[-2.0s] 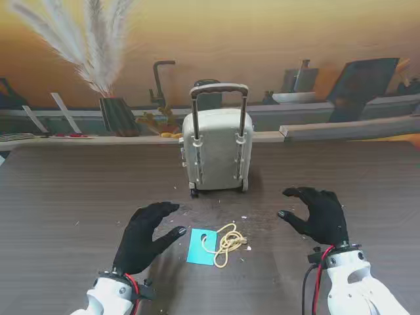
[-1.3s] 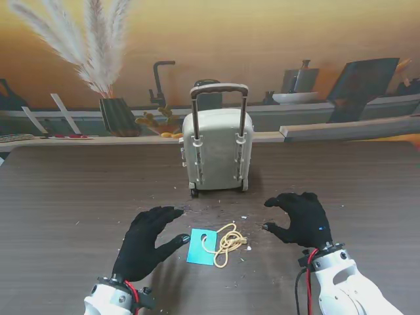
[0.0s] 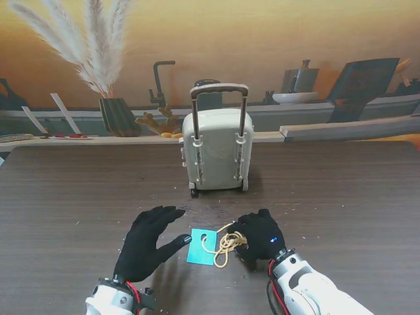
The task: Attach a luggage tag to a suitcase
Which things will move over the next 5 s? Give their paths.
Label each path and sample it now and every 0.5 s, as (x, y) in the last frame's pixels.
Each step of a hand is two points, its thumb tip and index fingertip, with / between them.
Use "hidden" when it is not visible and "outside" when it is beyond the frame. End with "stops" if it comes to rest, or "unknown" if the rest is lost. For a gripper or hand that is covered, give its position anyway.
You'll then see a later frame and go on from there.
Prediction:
blue luggage tag: (202, 247) (202, 247) (202, 247) (202, 247) (202, 247) (202, 247) (202, 247) (205, 250) (209, 251) (215, 248) (219, 250)
beige cord loop: (226, 244) (224, 244) (224, 244) (224, 243) (228, 239) (234, 233) (239, 219) (240, 207) (240, 196) (238, 187) (237, 190)
left hand: (191, 238)/(184, 211) (192, 238)/(186, 211) (192, 238)/(185, 212) (191, 239)/(185, 212) (188, 238)/(182, 211) (185, 237)/(179, 210) (188, 236)/(183, 211) (193, 237)/(188, 211) (201, 235)/(195, 208) (214, 228)/(209, 203) (227, 223)/(222, 200)
right hand: (236, 247)/(228, 231) (236, 246)/(228, 238) (235, 243)/(230, 237) (235, 240)/(230, 236) (242, 228)/(237, 222) (250, 212)/(246, 204) (258, 185)/(254, 176) (257, 159)/(252, 150) (254, 141)/(249, 131) (252, 132)/(247, 122) (246, 132)/(240, 122)

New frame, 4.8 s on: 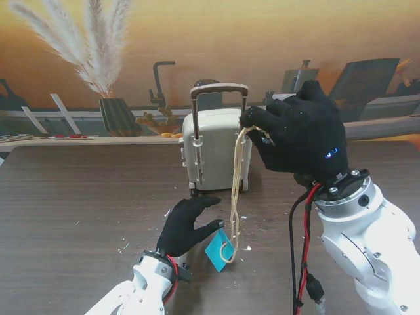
blue luggage tag: (219, 251) (218, 249) (218, 248) (207, 246) (197, 236) (195, 217) (197, 205) (194, 198) (196, 194) (195, 192) (193, 191)
beige cord loop: (238, 190) (234, 188) (236, 186) (235, 172) (229, 149) (219, 120) (212, 105) (209, 104) (212, 105) (212, 106) (211, 109)
left hand: (224, 223)/(220, 199) (231, 224)/(226, 201) (235, 217)/(230, 203) (224, 202)/(221, 193) (214, 182)/(210, 173) (210, 157)/(206, 147) (208, 143)/(204, 133) (206, 138)/(201, 128) (208, 131)/(204, 121) (205, 127)/(200, 118) (201, 125)/(196, 116)
right hand: (248, 132)/(242, 122) (242, 132)/(235, 122) (246, 130)/(240, 120) (256, 111)/(251, 101) (256, 78)/(252, 67) (241, 34)/(237, 24) (230, 12)/(228, 3) (226, 13)/(224, 5) (235, 16)/(232, 9) (238, 25)/(235, 18) (240, 35)/(237, 27)

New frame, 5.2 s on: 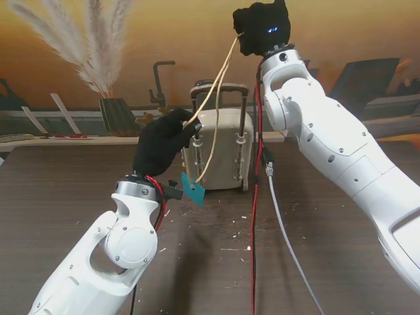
blue luggage tag: (192, 190) (191, 190) (196, 191) (199, 192) (197, 193) (197, 195) (197, 196) (200, 192) (205, 191) stops
beige cord loop: (211, 110) (208, 127) (209, 127) (209, 127) (208, 128) (207, 128) (207, 129) (209, 128) stops
left hand: (200, 125)/(196, 116) (200, 125)/(196, 116) (202, 124)/(198, 115) (204, 126)/(199, 118) (201, 131)/(197, 122) (200, 134)/(196, 125) (200, 135)/(196, 126) (200, 136)/(196, 127) (202, 136)/(197, 127) stops
right hand: (240, 38)/(238, 31) (240, 45)/(239, 31) (247, 48)/(252, 29) (247, 99)/(251, 88) (231, 133)/(233, 126) (217, 140)/(214, 129) (214, 140)/(207, 123) (221, 134)/(216, 114) (225, 131)/(224, 108) (221, 129)/(221, 108) (214, 129)/(218, 108)

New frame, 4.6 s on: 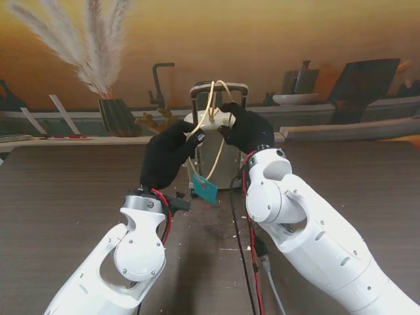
blue luggage tag: (205, 188) (204, 192) (204, 195) (204, 195) (203, 196) (203, 198) (203, 198) (205, 197) (205, 194) stops
left hand: (203, 136)/(198, 127) (204, 138)/(199, 129) (205, 139)/(200, 131) (207, 141)/(201, 131) (208, 142)/(201, 132) (209, 143)/(202, 133) stops
right hand: (219, 129)/(220, 108) (212, 129)/(217, 109) (206, 129)/(215, 110) (205, 129)/(213, 109) (203, 130)/(209, 107) (203, 131)/(206, 110) (203, 131)/(202, 116) (203, 133)/(200, 121) (203, 134)/(202, 125) (204, 135)/(205, 127) (205, 136)/(206, 128)

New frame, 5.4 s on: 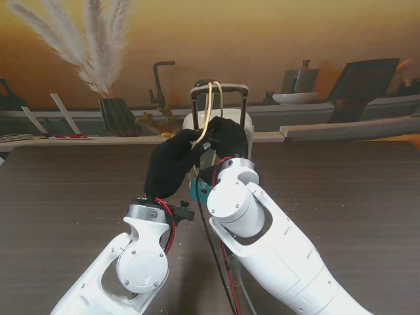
blue luggage tag: (204, 192) (203, 197) (212, 191) (223, 190) (222, 190) (218, 186) (217, 181) (218, 173) (216, 158) (220, 140) (219, 127)
beige cord loop: (208, 128) (209, 130) (212, 130) (215, 131) (214, 130) (214, 129) (215, 128) (217, 129) (219, 138) (221, 146) (221, 150)
left hand: (209, 145)/(203, 135) (201, 144)/(196, 135) (203, 149)/(194, 134) (182, 141)/(173, 120) (187, 137)/(178, 116) (195, 134)/(189, 117) (202, 132)/(196, 117) stops
right hand: (204, 136)/(206, 128) (202, 135)/(211, 129) (204, 137)/(214, 131) (206, 138)/(216, 132) (207, 140)/(216, 134) (208, 143)/(217, 137) (209, 149)/(218, 143) (213, 167)/(222, 161) (222, 194)/(230, 188) (224, 213)/(233, 207) (226, 223)/(234, 217)

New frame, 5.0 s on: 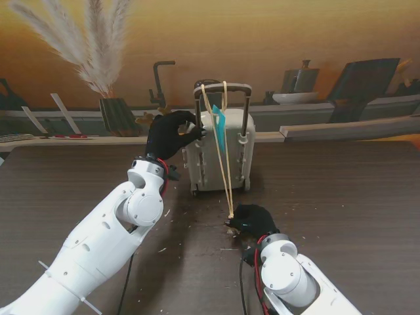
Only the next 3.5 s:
beige cord loop: (221, 150) (221, 152) (218, 148) (218, 142) (216, 139) stops
left hand: (205, 132)/(199, 119) (205, 132)/(199, 120) (206, 133)/(198, 119) (204, 135)/(194, 111) (194, 133)/(182, 100) (183, 191)/(171, 156) (188, 220)/(178, 189) (193, 229)/(183, 199)
right hand: (226, 223)/(234, 217) (225, 226)/(233, 220) (227, 221)/(231, 213) (233, 209)/(238, 198) (251, 191)/(254, 175) (264, 200)/(268, 179) (268, 213)/(270, 192) (266, 221)/(268, 200)

